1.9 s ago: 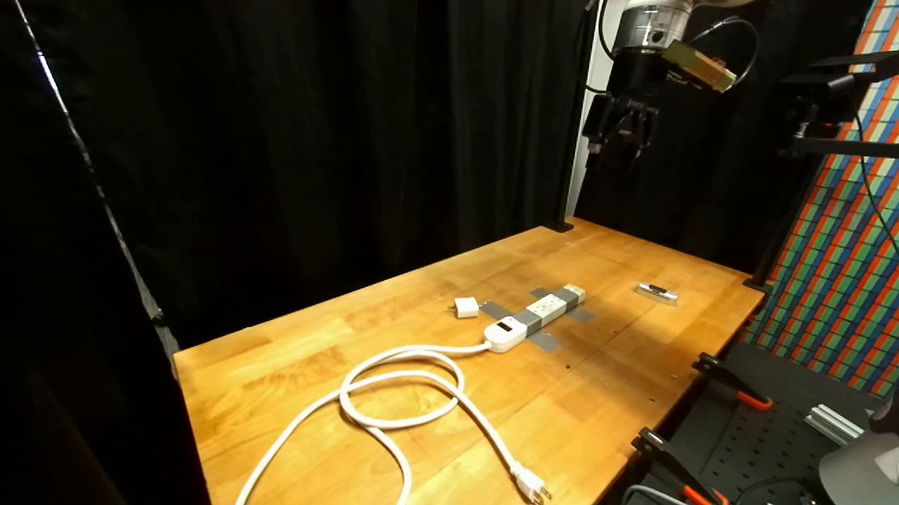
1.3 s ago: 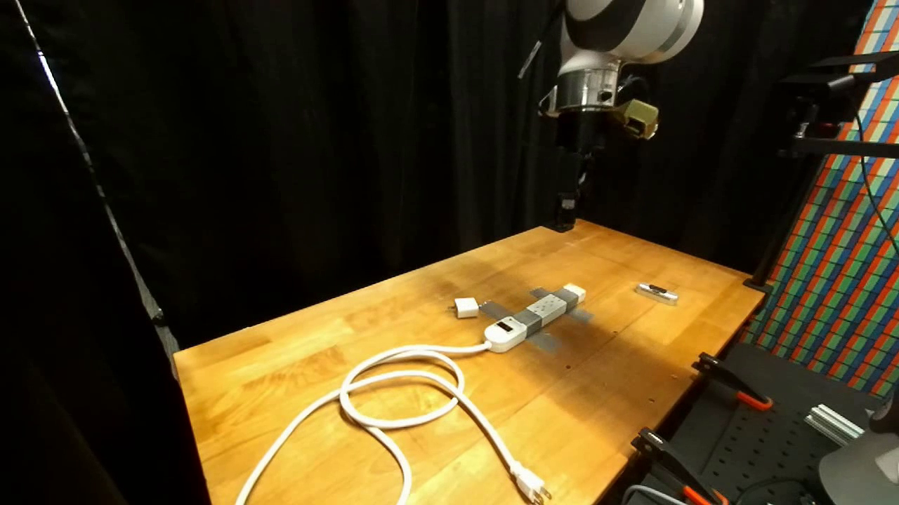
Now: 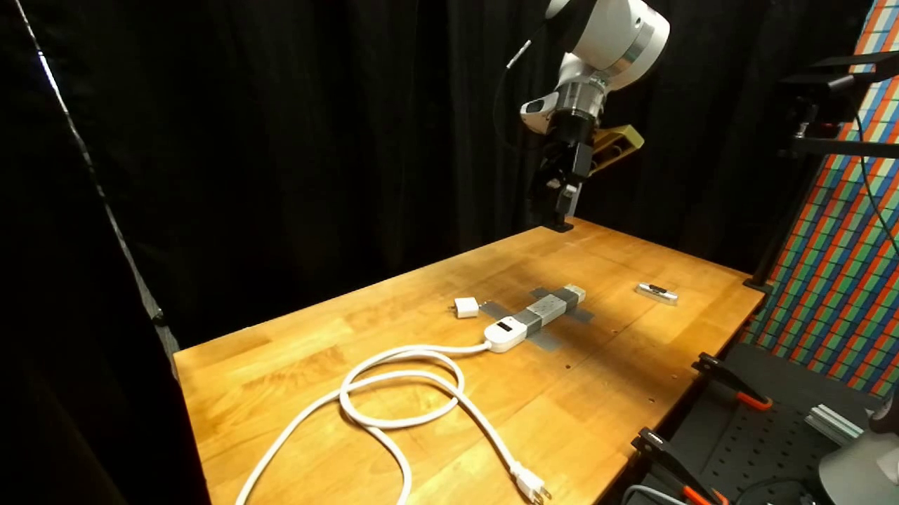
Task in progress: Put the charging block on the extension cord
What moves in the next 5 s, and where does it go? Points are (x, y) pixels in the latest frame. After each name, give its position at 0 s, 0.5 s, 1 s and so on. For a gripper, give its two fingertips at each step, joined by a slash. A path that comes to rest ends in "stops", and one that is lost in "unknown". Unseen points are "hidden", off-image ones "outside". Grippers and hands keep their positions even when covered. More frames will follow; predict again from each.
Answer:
gripper: (536, 224)/(562, 214) (528, 226)/(554, 222) (496, 243)/(515, 257) (472, 249)/(484, 270) (470, 266)/(480, 289) (470, 286)/(480, 310) (467, 293)/(475, 318) (464, 307)/(469, 323) (469, 298)/(473, 314) (492, 274)/(497, 291) (524, 294)/(532, 310)

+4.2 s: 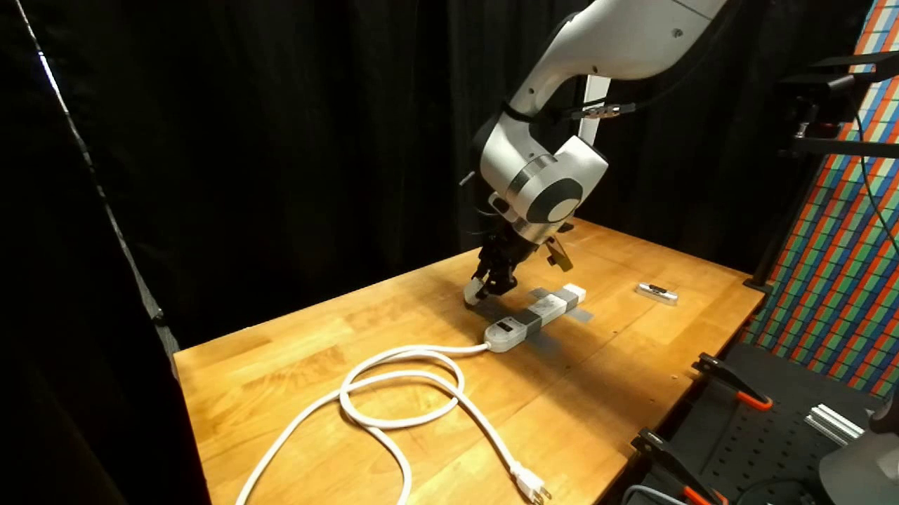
gripper: (475, 282)/(479, 298) (519, 292)/(525, 309) (516, 286)/(525, 302) (477, 240)/(480, 252) (463, 245)/(465, 262) (502, 251)/(506, 280) (488, 245)/(484, 268) (474, 253)/(470, 279) (482, 241)/(482, 271) (472, 222)/(476, 256) (468, 214)/(480, 249)

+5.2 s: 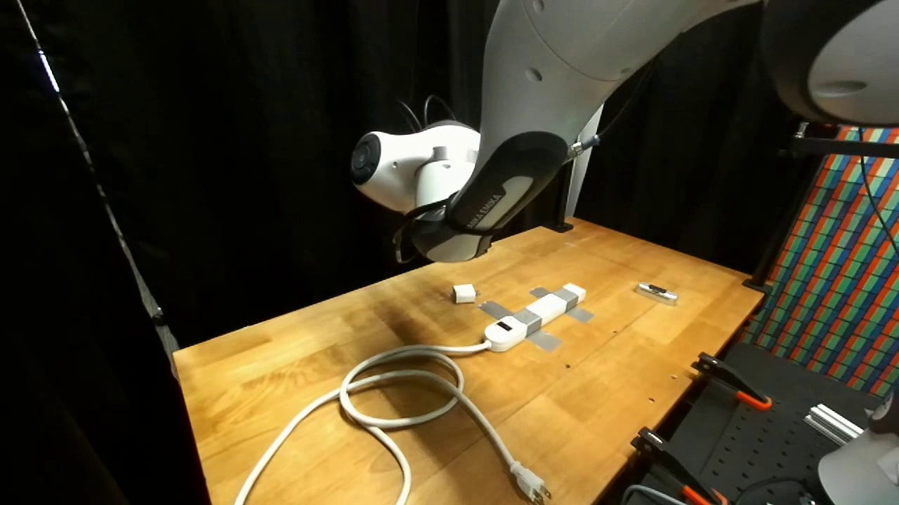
white charging block: (465, 295) (465, 295) (465, 295) (465, 295) (465, 295) (465, 295) (465, 294) (470, 287) (468, 272) (452, 252) (446, 231)
gripper: (472, 210)/(486, 244) (478, 225)/(493, 257) (467, 247)/(473, 278) (470, 266)/(473, 297) (464, 274)/(467, 306) (469, 280)/(471, 302) (468, 279)/(470, 301) (475, 277)/(477, 293) (480, 266)/(481, 282) (452, 245)/(451, 260) (454, 226)/(448, 238)

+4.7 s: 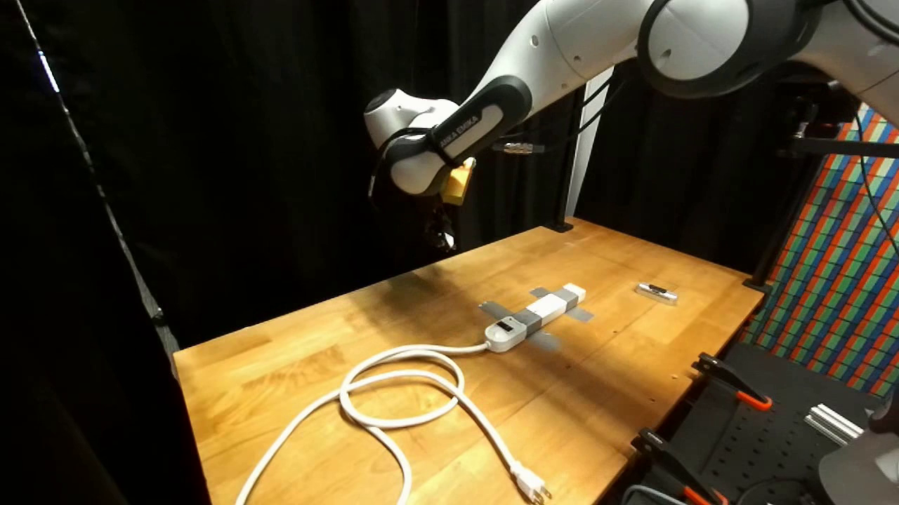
white charging block: (444, 241) (448, 223) (468, 223) (510, 250) (532, 263) (538, 265) (542, 269) (532, 281) (532, 281) (540, 281) (539, 286)
gripper: (451, 234)/(447, 248) (457, 220)/(449, 230) (458, 220)/(452, 230) (492, 260)/(494, 271) (539, 259)/(549, 272) (535, 258)/(546, 272) (541, 270)/(552, 282) (532, 289)/(542, 297) (525, 277)/(538, 282) (541, 290)/(556, 297) (529, 293)/(544, 302)

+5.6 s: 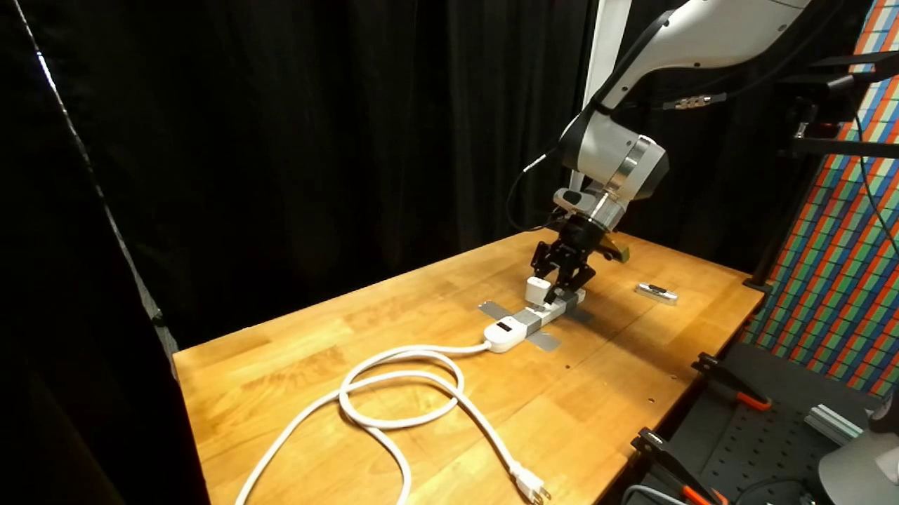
gripper: (532, 294)/(547, 304) (538, 295)/(553, 304) (541, 297)/(557, 307) (538, 296)/(554, 307) (537, 296)/(553, 307) (542, 297)/(557, 308) (540, 308)/(554, 318) (536, 314)/(551, 325) stops

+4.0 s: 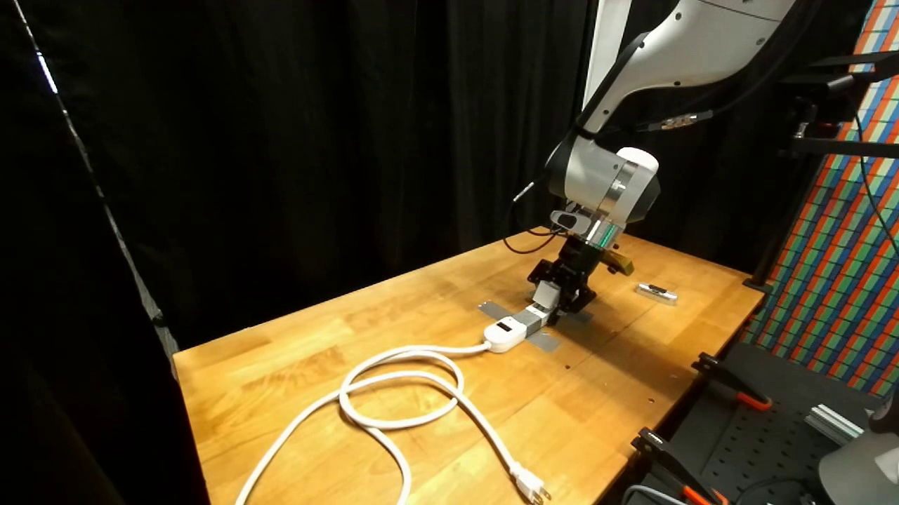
gripper: (537, 312)/(551, 324) (536, 312)/(550, 325) (536, 312)/(550, 325) (537, 302)/(553, 315) (523, 254)/(546, 276) (526, 249)/(550, 271) (549, 274)/(556, 279) (547, 265)/(553, 268) (549, 274)/(554, 276) (546, 282)/(551, 284) (542, 286)/(547, 288)

